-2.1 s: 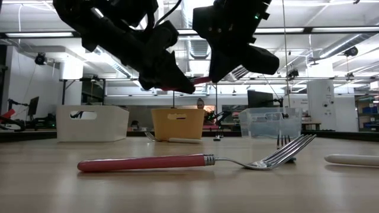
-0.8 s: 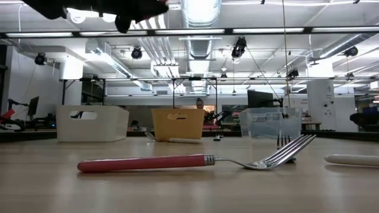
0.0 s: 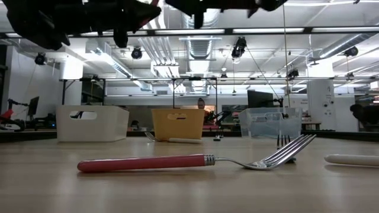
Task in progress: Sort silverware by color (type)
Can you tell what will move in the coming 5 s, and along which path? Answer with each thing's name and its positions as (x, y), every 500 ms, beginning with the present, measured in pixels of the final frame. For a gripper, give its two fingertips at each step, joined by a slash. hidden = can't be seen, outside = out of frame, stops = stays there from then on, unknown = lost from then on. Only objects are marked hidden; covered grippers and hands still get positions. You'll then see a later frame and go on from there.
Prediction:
red-handled fork: (152, 9) (152, 15) (162, 22) (176, 45) (181, 74) (181, 89) (179, 96) (178, 106) (179, 115) hidden hidden
robot's left gripper: (159, 11)/(159, 10) (159, 20)/(159, 19) (162, 26)/(164, 20) (164, 39)/(170, 35) (147, 34)/(151, 33) (139, 39)/(143, 39) (138, 39)/(142, 39) (138, 39)/(142, 39) (138, 39)/(142, 39) (139, 40)/(142, 40) (148, 35)/(151, 32)
robot's right gripper: outside (151, 5)/(151, 7) (160, 14)/(160, 15) (176, 42)/(176, 43) (176, 81)/(176, 82) (178, 92)/(178, 92) (177, 100)/(177, 101) (174, 110)/(175, 110) (172, 110)/(176, 113) (176, 94)/(178, 97) (194, 63)/(195, 66)

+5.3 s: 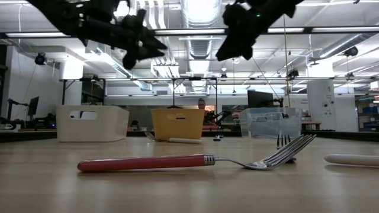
robot's left gripper: (164, 52)/(165, 47) (172, 97)/(175, 95) (170, 111)/(176, 110) (180, 118)/(188, 117) (173, 121)/(180, 122) (174, 124)/(182, 124) (173, 127)/(181, 128) (174, 129)/(180, 129) (178, 127)/(179, 127) (182, 117)/(183, 117) (180, 116)/(182, 117)
robot's right gripper: (216, 58)/(217, 60) (242, 63)/(242, 66) (249, 68)/(248, 69) (253, 63)/(252, 64) stops

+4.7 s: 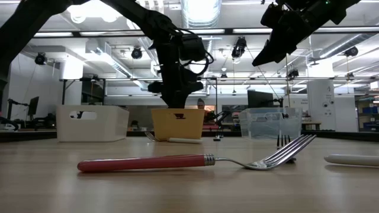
robot's left gripper: (178, 115)/(180, 115) (176, 117)/(180, 118) (176, 127)/(180, 129) (175, 129)/(178, 131) (173, 128)/(174, 129) (174, 125)/(175, 126) (173, 124)/(176, 125) (175, 103)/(177, 103) (162, 100)/(159, 101) (171, 112)/(169, 114) (195, 110)/(196, 111)
robot's right gripper: (253, 63)/(252, 65) (253, 63)/(253, 65) (253, 63)/(253, 65) (253, 63)/(253, 65) (253, 63)/(253, 65) (253, 62)/(252, 64) (252, 62)/(252, 64) (255, 66)/(256, 70) (267, 60)/(267, 64) (265, 62)/(265, 66) (263, 62)/(264, 66)

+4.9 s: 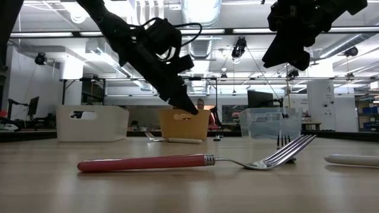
dark blue-gray fork: (286, 152) (286, 152) (286, 152) (286, 152) (286, 152) (286, 152) (286, 152) (292, 152) (294, 122) (275, 72) (263, 76)
white-handled fork: (364, 160) (364, 160) (364, 160) (364, 160) (364, 160) (364, 160) (364, 160) (368, 161) (375, 162) stops
robot's left gripper: (194, 110)/(196, 111) (192, 77)/(194, 76) (185, 61)/(185, 57) (163, 39)/(159, 29) (133, 18)/(122, 0) (123, 12)/outside (132, 25)/(124, 17) outside outside outside (132, 5)/(131, 7)
robot's right gripper: (263, 62)/(264, 66) (269, 58)/(271, 64) (306, 83)/(309, 90) (321, 103)/(326, 105) (284, 124)/(291, 124) (271, 124)/(292, 124) (272, 150)/(295, 147) (281, 158)/(289, 157) (282, 135)/(282, 135) (256, 68)/(256, 68) (259, 82)/(259, 82)

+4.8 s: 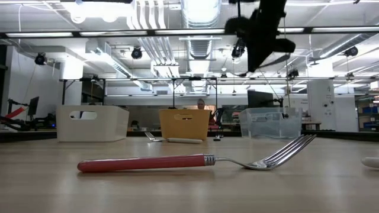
dark blue-gray fork: (262, 66) (266, 91) (268, 110) (268, 127) (268, 133) stops
robot's left gripper: outside/(130, 0) (131, 12)/(132, 13) (137, 16)/(138, 17) (138, 15)/(139, 16) (140, 30)/(140, 27) (151, 49)/(150, 44) (152, 50)/(150, 43) (137, 43)/(130, 31) (128, 55)/(117, 40) (132, 46)/(121, 30) (134, 44)/(123, 30)
robot's right gripper: (251, 72)/(251, 72) (268, 97)/(269, 97) (263, 115)/(263, 115) (260, 117)/(263, 118) (243, 81)/(246, 83) (242, 45)/(243, 48) (252, 30)/(251, 35) (266, 37)/(264, 45) (348, 11)/(340, 28) outside outside

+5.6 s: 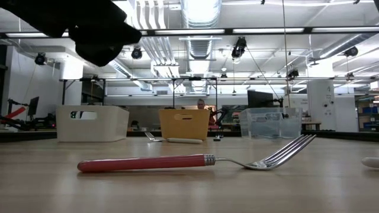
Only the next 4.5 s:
white-handled fork: (375, 162) (373, 162) (372, 163) (358, 120) (320, 104) (282, 87) (244, 71) (222, 53) (200, 34) (173, 3)
robot's left gripper: (136, 39)/(124, 24) (139, 31)/(127, 17) (149, 36)/(141, 24) (181, 21)/(175, 4) (206, 48)/(203, 40) (215, 72)/(216, 66) (217, 68)/(218, 65) (215, 68)/(215, 68) (192, 55)/(193, 55) outside
robot's right gripper: outside outside outside outside (312, 105)/(311, 105) (258, 76)/(257, 76) (246, 74)/(246, 74) (246, 74)/(243, 73) (249, 35)/(245, 36) outside

